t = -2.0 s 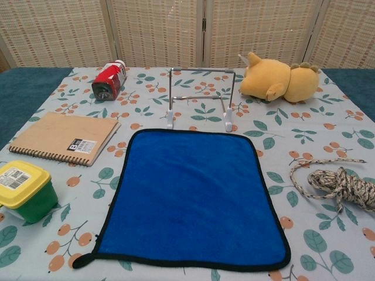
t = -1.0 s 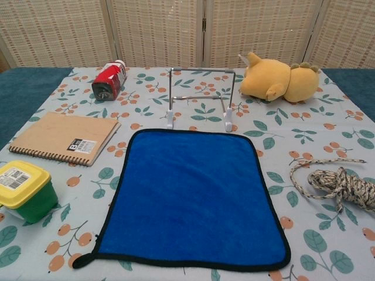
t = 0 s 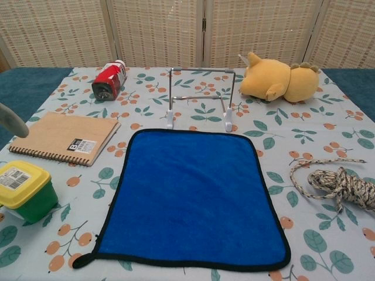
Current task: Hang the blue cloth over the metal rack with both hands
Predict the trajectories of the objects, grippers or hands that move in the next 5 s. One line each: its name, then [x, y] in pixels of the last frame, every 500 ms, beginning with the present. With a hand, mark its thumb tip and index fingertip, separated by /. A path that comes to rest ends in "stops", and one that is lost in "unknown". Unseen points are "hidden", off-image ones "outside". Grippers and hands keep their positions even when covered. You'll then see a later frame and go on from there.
blue cloth with dark backing: [193, 197] [193, 197] [193, 197] [193, 197] [193, 197] [193, 197] [194, 197] [194, 197] [193, 197] [190, 195] [190, 184]
left robot hand: [0, 171]/[25, 134] [39, 226]/[80, 198] [57, 249]/[97, 225] [79, 256]/[116, 232] [88, 261]/[124, 238] [101, 254]/[128, 235] [107, 249]/[122, 237] [108, 249]/[119, 238] [107, 249]/[118, 238] [106, 248]/[117, 238] [113, 221]/[122, 211]
right robot hand: outside [374, 214]/[342, 174] [350, 238]/[303, 201] [327, 244]/[284, 209] [325, 251]/[281, 214] [323, 250]/[280, 213] [316, 251]/[275, 216] [304, 261]/[266, 229] [289, 263]/[252, 233] [270, 249]/[252, 229] [267, 218]/[257, 204]

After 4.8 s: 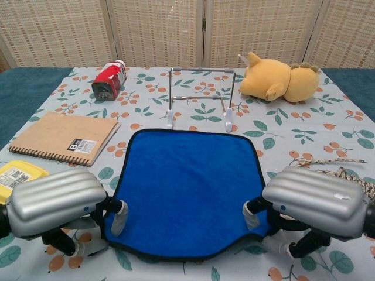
blue cloth with dark backing: [189, 193] [193, 169] [208, 123] [215, 93] [214, 79] [214, 70] [215, 68] [206, 65] [199, 68] [201, 83] [204, 95]
left robot hand: [105, 243]/[115, 234] [125, 188]/[133, 178] [152, 98]/[157, 86] [166, 50]/[169, 39] [167, 26]/[168, 15] [165, 17]/[166, 6] [165, 14]/[166, 4] [156, 8]/[156, 1] [147, 13]/[148, 6] [146, 30]/[151, 11] [138, 46]/[147, 14]
right robot hand: [265, 241]/[254, 227] [270, 183]/[262, 170] [285, 95]/[281, 79] [286, 50]/[285, 31] [278, 28]/[279, 9] [274, 17]/[274, 1] [271, 18]/[271, 2] [260, 19]/[259, 3] [246, 27]/[244, 12] [246, 44]/[237, 10] [258, 51]/[243, 3]

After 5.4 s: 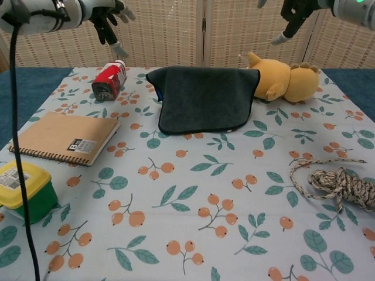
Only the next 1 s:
left robot hand: [127, 56]/[134, 18] [52, 68]/[64, 24] outside

